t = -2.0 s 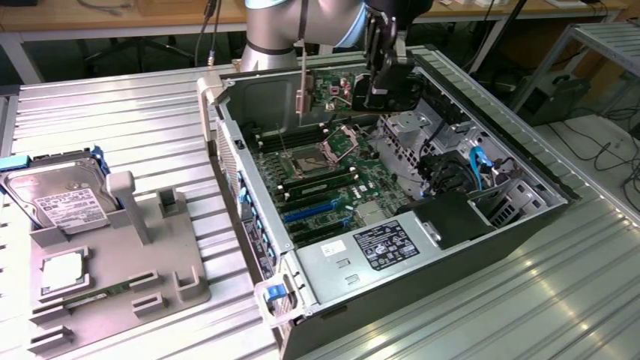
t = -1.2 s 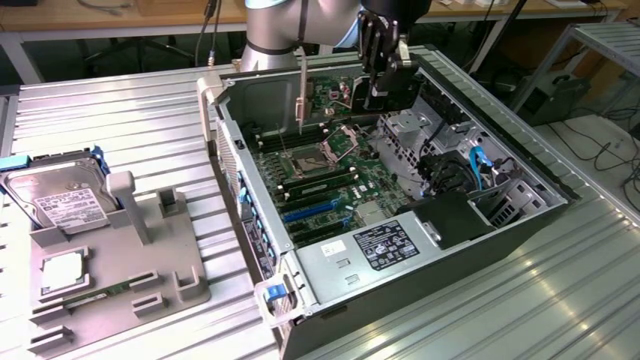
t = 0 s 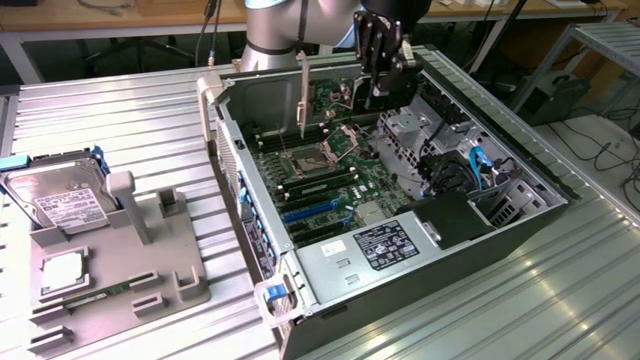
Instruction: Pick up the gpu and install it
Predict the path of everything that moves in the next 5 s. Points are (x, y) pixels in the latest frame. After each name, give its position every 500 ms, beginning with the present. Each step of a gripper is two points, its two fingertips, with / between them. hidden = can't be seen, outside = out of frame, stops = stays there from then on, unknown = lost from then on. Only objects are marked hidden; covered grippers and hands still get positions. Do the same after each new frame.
green graphics card with black fan: (357, 96) (357, 98) (357, 99) (356, 101) (352, 103) (349, 108) (346, 112) stops
gripper: (367, 99)/(372, 107) (367, 99)/(373, 107) (366, 98)/(373, 106) (363, 99)/(371, 107) (359, 102)/(367, 110) (356, 108)/(364, 116) (355, 111)/(362, 119) stops

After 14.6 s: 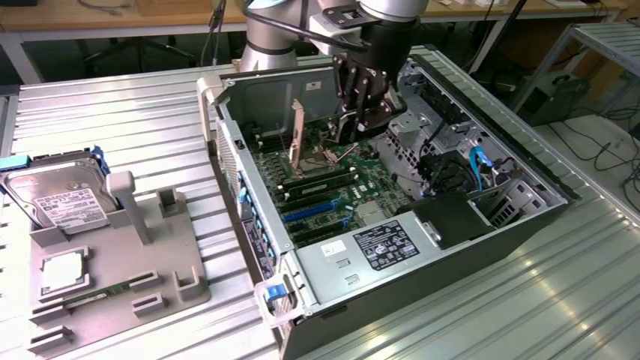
green graphics card with black fan: (338, 133) (337, 136) (336, 138) (334, 142) (332, 145) (330, 149) (329, 150) (328, 150) (327, 151) (325, 155) (323, 159)
gripper: (349, 131)/(355, 139) (348, 133)/(355, 141) (348, 135)/(354, 143) (347, 139)/(353, 147) (346, 142)/(351, 150) (342, 147)/(347, 155) (339, 149)/(344, 157) (338, 147)/(342, 155) (337, 148)/(342, 157) (334, 152)/(339, 160) (334, 156)/(338, 164)

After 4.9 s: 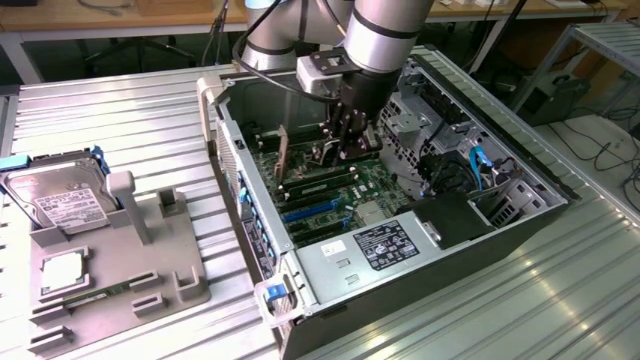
green graphics card with black fan: (324, 158) (321, 162) (319, 166) (318, 169) (317, 174) (317, 179) (316, 184) (315, 188) (312, 192) (309, 197) (306, 200)
gripper: (334, 155)/(339, 164) (331, 159)/(335, 167) (328, 162)/(332, 170) (328, 165)/(333, 174) (331, 171)/(335, 180) (329, 175)/(333, 183) (331, 181)/(335, 189) (326, 186)/(330, 195) (323, 189)/(327, 198) (320, 191)/(324, 200) (317, 195)/(321, 204)

